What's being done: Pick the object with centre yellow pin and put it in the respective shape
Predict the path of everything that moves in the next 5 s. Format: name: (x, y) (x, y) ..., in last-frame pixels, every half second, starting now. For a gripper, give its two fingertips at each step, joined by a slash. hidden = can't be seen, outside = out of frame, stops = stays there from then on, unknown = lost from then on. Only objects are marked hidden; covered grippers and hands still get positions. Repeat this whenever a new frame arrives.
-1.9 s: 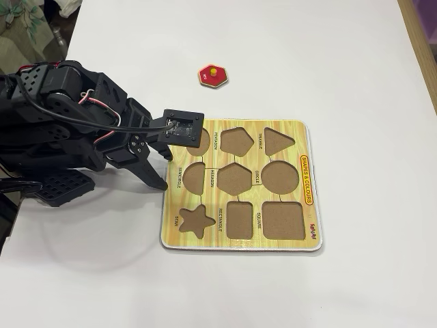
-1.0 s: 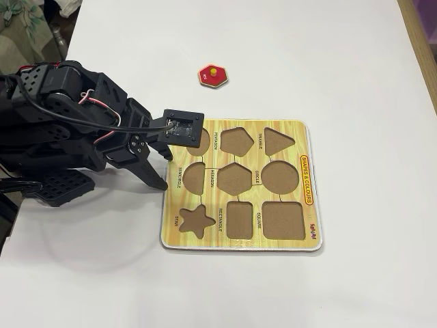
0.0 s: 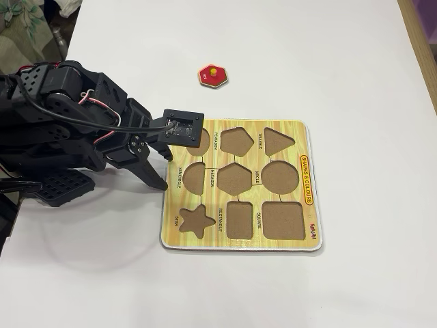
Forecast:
gripper: (172, 163)/(167, 188) (172, 163)/(166, 189) (160, 158)/(153, 183) (158, 132)/(151, 158) (179, 93)/(185, 116) (197, 56)/(210, 74) (206, 53)/(220, 69) (197, 47)/(213, 59) (202, 60)/(217, 73) (210, 66)/(224, 80) (207, 73)/(221, 87)

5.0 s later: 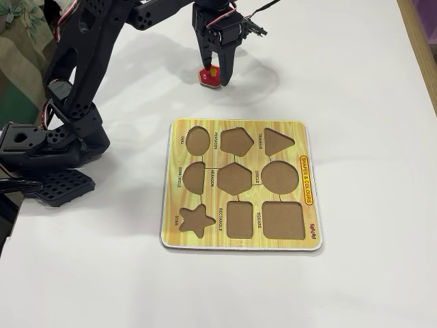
gripper: (207, 73)/(221, 87) (205, 78)/(219, 92) (204, 77)/(214, 88) (204, 76)/(208, 81) (203, 77)/(206, 79) (209, 74)/(217, 82) (208, 76)/(216, 83) (205, 78)/(209, 83) (204, 78)/(204, 78) (203, 79)/(209, 86) (206, 77)/(212, 84)

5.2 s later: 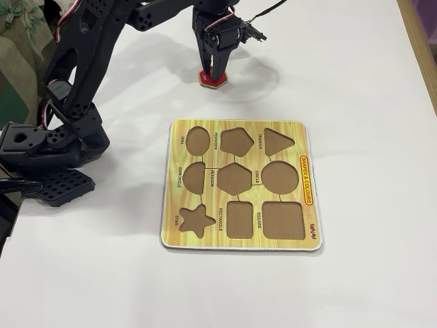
red hexagon piece with yellow pin: (213, 77) (213, 77) (213, 77) (227, 81) (245, 95) (231, 113) (214, 134) (215, 159) (217, 178) (225, 174) (233, 171)
gripper: (207, 77)/(213, 84) (208, 77)/(210, 80) (208, 77)/(211, 80) (221, 83)/(224, 86) (253, 90)/(255, 94) (222, 111)/(223, 115) (208, 135)/(211, 139) (211, 161)/(214, 165) (215, 174)/(218, 178) (232, 164)/(235, 168) (231, 164)/(234, 168)

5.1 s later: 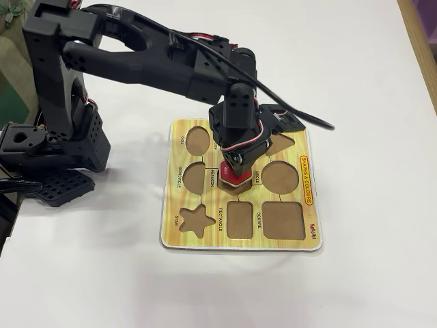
red hexagon piece with yellow pin: (236, 170) (235, 179) (236, 178) (240, 180) (242, 172) (242, 171) (241, 171) (239, 172) stops
gripper: (231, 167)/(234, 171) (230, 179)/(233, 183) (231, 173)/(233, 177) (236, 175)/(239, 180) (237, 167)/(240, 171) (237, 166)/(240, 170) (236, 166)/(239, 170) (236, 167)/(239, 171) (230, 169)/(233, 173) (222, 170)/(225, 174) (221, 171)/(224, 175)

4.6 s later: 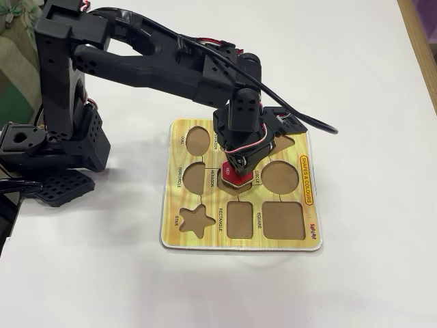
gripper: (222, 171)/(225, 175) (219, 171)/(222, 175) (215, 173)/(218, 177) (212, 176)/(215, 180) (207, 179)/(209, 183) (208, 163)/(210, 167) (215, 125)/(217, 127) (185, 132)/(186, 135) (180, 154)/(179, 157) (169, 166)/(169, 169) (169, 166)/(169, 169)

